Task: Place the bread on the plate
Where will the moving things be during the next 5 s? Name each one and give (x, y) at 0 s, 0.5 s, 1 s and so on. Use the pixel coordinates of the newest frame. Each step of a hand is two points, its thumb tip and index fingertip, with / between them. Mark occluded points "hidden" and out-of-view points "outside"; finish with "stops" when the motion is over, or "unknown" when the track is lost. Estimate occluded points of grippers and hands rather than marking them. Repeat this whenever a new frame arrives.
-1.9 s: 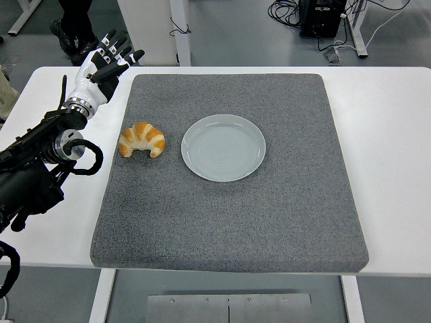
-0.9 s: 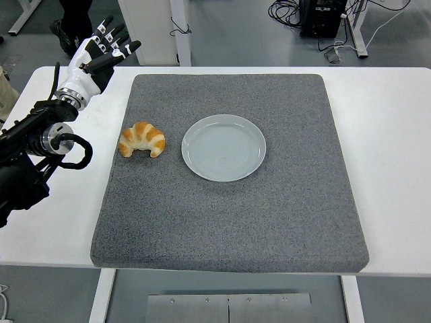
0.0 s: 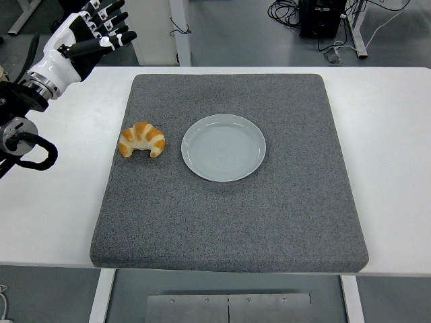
croissant: (141, 139) (141, 139) (141, 139) (141, 139) (141, 139) (141, 139) (141, 139) (141, 139) (143, 135) (146, 121) (130, 80)
white and black robot hand: (136, 34)/(109, 0) (130, 60)/(108, 2) (137, 121)/(126, 55) (137, 150)/(133, 91) (134, 154)/(134, 96) (140, 156)/(142, 99) (146, 154)/(147, 99) (150, 152)/(150, 98) (152, 147)/(156, 110) (153, 132)/(160, 108) (138, 92)/(147, 68)

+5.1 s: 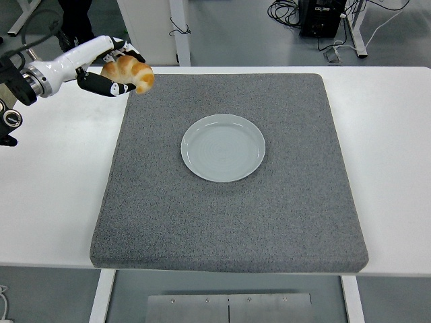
croissant: (128, 74) (142, 41) (173, 44) (218, 74) (237, 100) (228, 122) (225, 144) (222, 147) stops
white and black robot hand: (136, 87)/(145, 62) (150, 56)/(163, 28) (181, 59)/(198, 31) (223, 88)/(243, 65) (240, 112)/(260, 93) (232, 133)/(250, 116) (227, 154)/(245, 138) (225, 158)/(241, 141) (220, 160)/(248, 119) (213, 144)/(245, 88) (206, 103)/(221, 33)

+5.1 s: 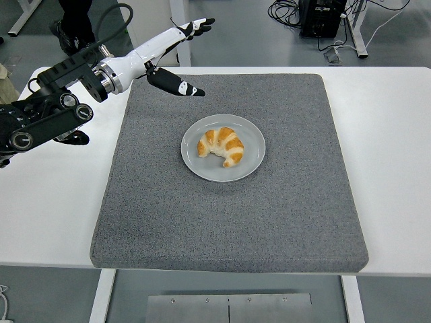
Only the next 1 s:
white and black robot hand: (205, 94)/(215, 20) (185, 57)/(165, 0) (157, 46)/(125, 8)

